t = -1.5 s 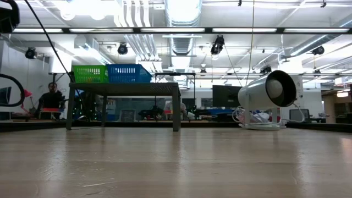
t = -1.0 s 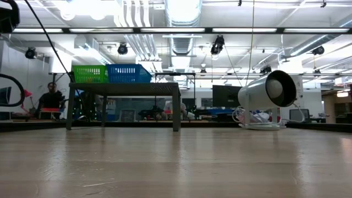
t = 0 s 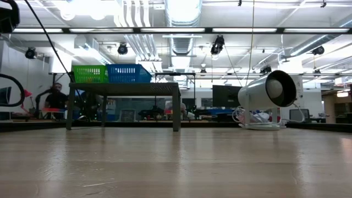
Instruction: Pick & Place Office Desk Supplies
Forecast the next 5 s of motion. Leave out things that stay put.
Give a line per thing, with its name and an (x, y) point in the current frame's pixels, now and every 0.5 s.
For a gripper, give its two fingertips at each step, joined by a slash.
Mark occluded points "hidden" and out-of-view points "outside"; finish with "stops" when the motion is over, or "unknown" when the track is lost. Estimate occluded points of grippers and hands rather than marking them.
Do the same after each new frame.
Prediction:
red plastic basket: hidden hidden (338, 123) (326, 92) (311, 58) (290, 48) (263, 48) (236, 48) (221, 51) (213, 54) (206, 58)
cardboard crayon box: hidden hidden (338, 91) (331, 55) (319, 18) (297, 11) (269, 18) (241, 24) (225, 30) (217, 36) (209, 41)
robot's right gripper: outside outside (318, 97)/(317, 98) (297, 82)/(297, 82) (278, 67)/(278, 68) (257, 48)/(257, 49) (246, 47)/(246, 48) (215, 51)/(215, 52) (195, 53)/(195, 53) (189, 63)/(189, 63) (193, 61)/(193, 61)

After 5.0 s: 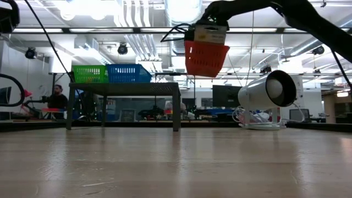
red plastic basket: (206, 58) (206, 56) (207, 54) (207, 52) (208, 51) (206, 52) (202, 53) (200, 54) (195, 58) (193, 59) (190, 61)
cardboard crayon box: (209, 41) (211, 38) (214, 36) (216, 33) (217, 32) (215, 33) (211, 35) (208, 39) (202, 45) (199, 47) (195, 47)
robot's left gripper: outside outside outside outside (104, 6)/outside (127, 32)/(132, 27) (147, 38)/(153, 32) (155, 38)/(160, 32) (165, 45)/(171, 38) (153, 42)/(160, 37) (159, 49)/(166, 44)
robot's right gripper: (193, 61)/(193, 61) (193, 61)/(193, 61) (193, 57)/(192, 58) (188, 53)/(188, 54) (188, 54)/(188, 54) (188, 54)/(188, 54) (186, 54)/(186, 54) (183, 54)/(183, 54) (178, 54)/(178, 54) stops

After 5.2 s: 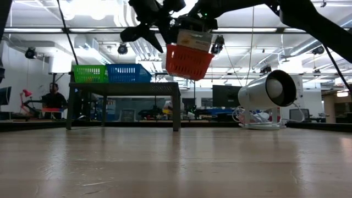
red plastic basket: (188, 62) (188, 62) (187, 63) (185, 62) (183, 64) (181, 62) (181, 60) (177, 57) (176, 56) (175, 56) (175, 52)
cardboard crayon box: (193, 47) (192, 47) (192, 47) (190, 47) (188, 50) (184, 48) (184, 45) (178, 39) (175, 39) (171, 41) (167, 37)
robot's left gripper: (163, 53)/(170, 49) (161, 55)/(169, 52) (165, 56)/(172, 53) (165, 63)/(172, 59) (165, 67)/(172, 63) (165, 68)/(172, 65) (166, 68)/(172, 65) (168, 67)/(168, 67) stops

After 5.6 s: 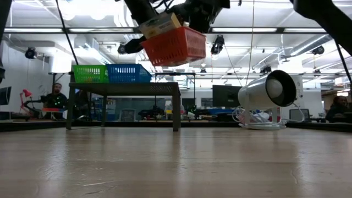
red plastic basket: (174, 47) (166, 31) (161, 36) (160, 43) (164, 54) (165, 63) (164, 68) (163, 72) stops
cardboard crayon box: (163, 32) (156, 14) (154, 21) (154, 30) (156, 42) (157, 52) (157, 57) (157, 61) stops
robot's left gripper: (170, 61)/(170, 61) (158, 46)/(158, 46) (153, 48)/(154, 48) (151, 55)/(151, 55) (155, 59)/(155, 59) (162, 71)/(162, 71) (156, 74)/(156, 74) (156, 80)/(156, 80) stops
robot's right gripper: (186, 40)/(186, 47) (190, 32)/(188, 41) (211, 22)/(205, 32) (231, 24)/(223, 33) (230, 35)/(223, 43) (232, 38)/(225, 47) (235, 43)/(227, 51) (236, 44)/(228, 53) stops

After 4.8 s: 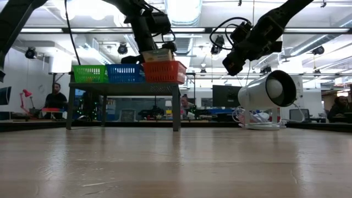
robot's left gripper: (156, 80)/(157, 80) (152, 81)/(153, 81) (151, 81)/(155, 80) (152, 76)/(158, 74) (151, 56)/(157, 53) (166, 22)/(170, 19) outside outside (114, 27)/(111, 24) (97, 34)/(93, 31) (94, 46)/(91, 44)

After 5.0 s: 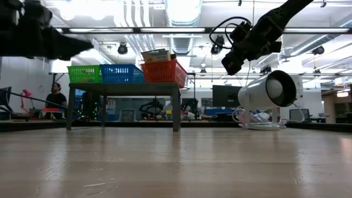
robot's left gripper: (94, 42)/(91, 40) (95, 55)/(93, 52) stops
robot's right gripper: (235, 45)/(226, 54) (235, 45)/(226, 54) (234, 45)/(226, 53) (250, 26)/(235, 35) (187, 22)/(180, 32) outside outside/(286, 9) (319, 15)/(298, 26) (326, 13)/(303, 24) outside outside/(338, 4)

